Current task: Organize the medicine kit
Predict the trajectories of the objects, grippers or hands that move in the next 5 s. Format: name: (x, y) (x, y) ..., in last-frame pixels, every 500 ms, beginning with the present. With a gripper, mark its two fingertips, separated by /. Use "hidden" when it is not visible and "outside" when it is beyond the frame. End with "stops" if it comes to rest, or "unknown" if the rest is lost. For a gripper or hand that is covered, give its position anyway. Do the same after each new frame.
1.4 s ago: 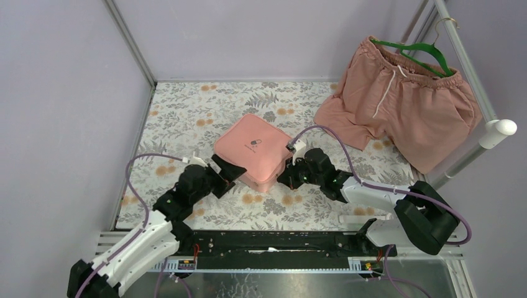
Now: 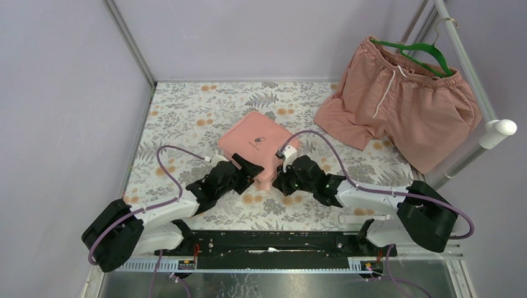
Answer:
pink zippered medicine case: (259, 150) (266, 151) (273, 153) (281, 154) (286, 149) (286, 143) (274, 145) (258, 149) (253, 150) stops
robot's left gripper: (254, 180)/(263, 168) (251, 178)/(261, 167) (248, 178)/(260, 166) (220, 148)/(238, 137) (236, 140)/(253, 134) (250, 139)/(264, 135) (242, 147)/(253, 145) (214, 163)/(233, 156) (236, 159)/(257, 170) (255, 161)/(264, 184) (259, 158)/(266, 178)
robot's right gripper: (273, 185)/(273, 185) (262, 188)/(262, 188) (269, 191)/(269, 191) (287, 193)/(287, 193) (307, 179)/(307, 179) (308, 171)/(308, 171) (302, 172)/(302, 172) (288, 168)/(288, 168) stops

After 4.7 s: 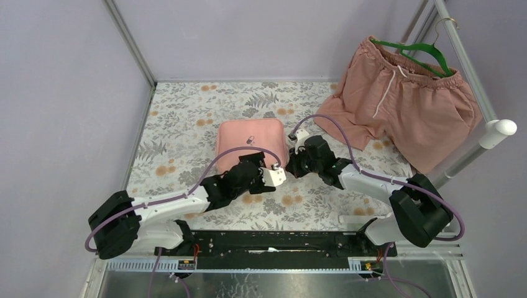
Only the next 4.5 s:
robot's left gripper: (257, 157)/(265, 179) (257, 156)/(265, 174) (260, 157)/(267, 174) (262, 158)/(269, 174) (261, 158)/(268, 174) (257, 151)/(269, 173) (234, 153)/(256, 164) (193, 157)/(217, 151) (170, 155)/(194, 145) (166, 156)/(191, 146)
robot's right gripper: (286, 169)/(286, 169) (286, 170)/(286, 170) (285, 175)/(285, 175) (285, 179)/(285, 179) (277, 182)/(277, 182) (280, 182)/(286, 179) (295, 179)/(311, 174) (293, 181)/(315, 176) (322, 152)/(345, 155) (339, 151)/(363, 153)

